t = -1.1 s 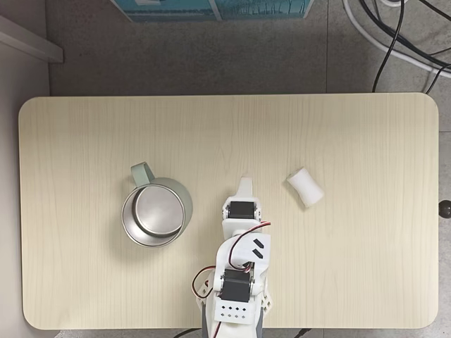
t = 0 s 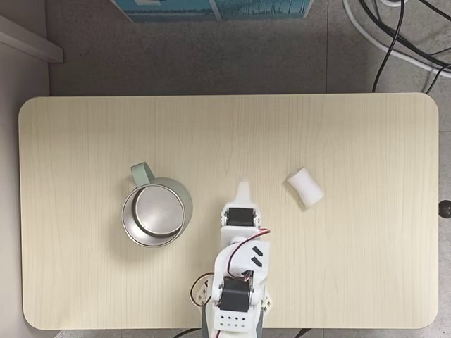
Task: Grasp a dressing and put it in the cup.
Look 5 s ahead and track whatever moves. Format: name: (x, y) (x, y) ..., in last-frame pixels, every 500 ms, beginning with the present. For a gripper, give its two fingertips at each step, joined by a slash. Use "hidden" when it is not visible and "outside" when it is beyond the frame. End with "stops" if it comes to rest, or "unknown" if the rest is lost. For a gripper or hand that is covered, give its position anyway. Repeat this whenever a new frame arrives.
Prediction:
white gauze dressing roll: (305, 187) (305, 187) (305, 187) (305, 187) (305, 187) (305, 187) hidden hidden (247, 150) hidden (150, 212)
white robot gripper: (244, 181)/(244, 177) (246, 181)/(250, 182) (260, 194)/(281, 202) (280, 196)/(308, 200) (288, 191)/(315, 192) (292, 189)/(314, 190) (291, 177)/(307, 181) (267, 155)/(281, 162) (211, 158)/(225, 165) (136, 192)/(151, 200) (136, 198)/(155, 209)

